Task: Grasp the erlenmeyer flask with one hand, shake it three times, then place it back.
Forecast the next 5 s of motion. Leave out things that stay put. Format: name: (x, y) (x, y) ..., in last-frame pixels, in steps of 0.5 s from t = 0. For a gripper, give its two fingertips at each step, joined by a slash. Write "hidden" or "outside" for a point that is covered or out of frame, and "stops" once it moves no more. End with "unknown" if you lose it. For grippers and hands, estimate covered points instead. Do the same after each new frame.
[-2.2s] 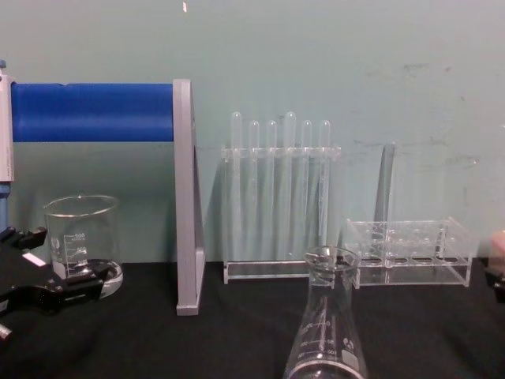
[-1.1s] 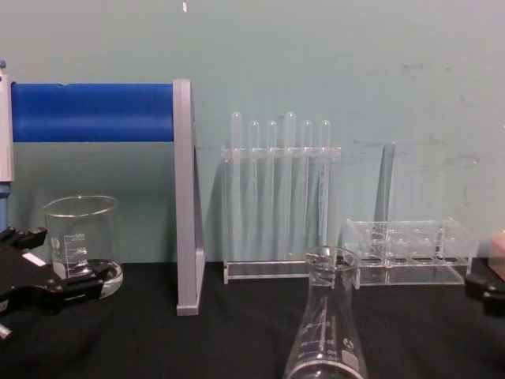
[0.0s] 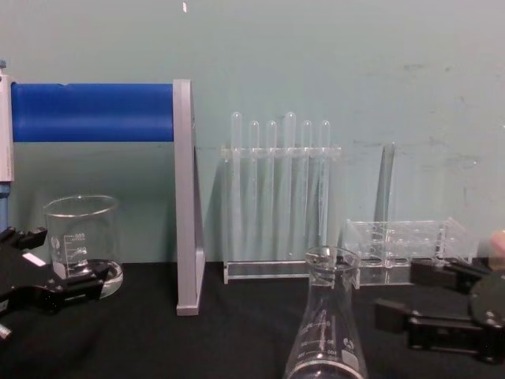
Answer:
glass erlenmeyer flask: (327, 341) (327, 341) (327, 341) (327, 341) (327, 341) (327, 341) (328, 340) (331, 337) (370, 259) (397, 216) (357, 217)
robot's right gripper: (380, 308)/(415, 267) (329, 309)/(366, 272) (303, 299)/(342, 266) (299, 300)/(339, 268) (299, 299)/(339, 267) (305, 292)/(331, 271) (310, 288)/(328, 274) (313, 285)/(332, 271) (355, 195)/(379, 190) (401, 146)/(429, 145) (359, 149)/(387, 147)

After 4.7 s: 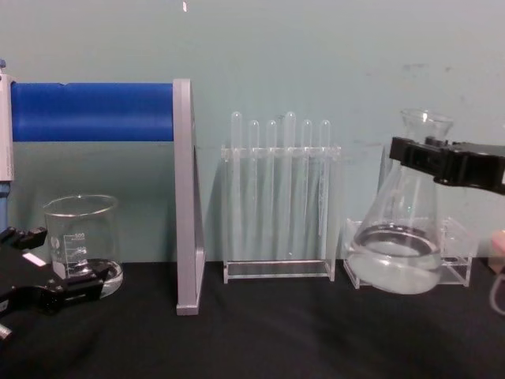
glass erlenmeyer flask: (402, 212) (340, 218) (357, 211) (455, 201) (456, 203) (330, 215) (398, 207) (475, 205) (449, 204) (357, 208) (370, 205)
robot's right gripper: (399, 146)/(428, 144) (322, 152)/(350, 148) (339, 145)/(368, 141) (474, 138)/outside (457, 138)/(489, 136) (321, 147)/(351, 143) (387, 140)/(418, 137) outside (481, 138)/outside (340, 143)/(369, 139) (350, 140)/(379, 136)

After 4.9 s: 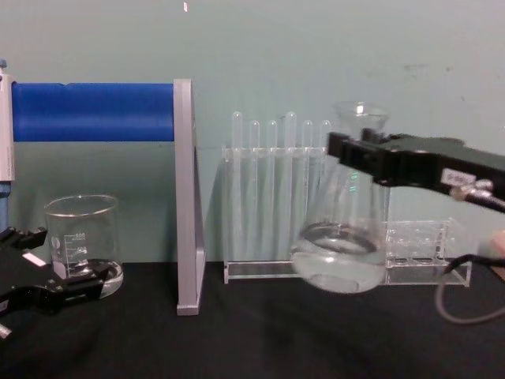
glass erlenmeyer flask: (344, 206) (472, 203) (422, 207) (373, 210) (352, 226) (342, 249) (340, 286) (338, 307) (334, 324) (331, 333) (331, 336)
robot's right gripper: (334, 141)/(362, 137) (462, 140)/(492, 137) outside (379, 147)/(407, 142) (330, 154)/(357, 148) (326, 181)/(351, 172) (323, 223)/(345, 210) (320, 250)/(340, 234) (314, 268)/(335, 252) (311, 280)/(331, 264) (312, 282)/(331, 267)

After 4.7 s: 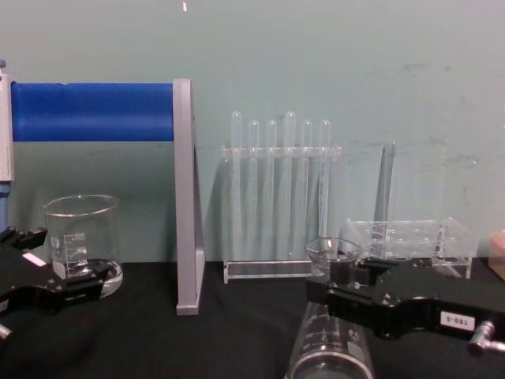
robot's right gripper: (311, 281)/(331, 265) (312, 284)/(332, 268) (313, 288)/(333, 272) (314, 289)/(334, 273) (314, 290)/(334, 274) (305, 299)/(342, 268) (303, 301)/(346, 266) (317, 294)/(359, 255) (384, 300)/(422, 260) (477, 241)/outside (483, 238)/outside

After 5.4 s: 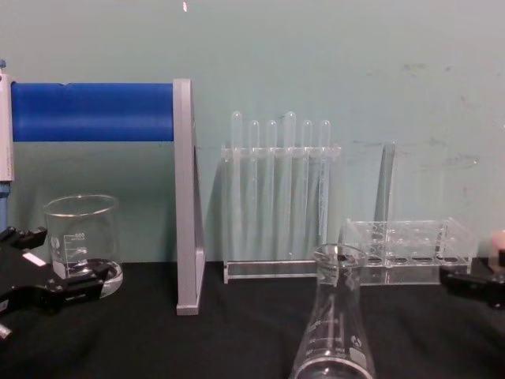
robot's right gripper: (448, 270)/outside (432, 278)/(489, 261) stops

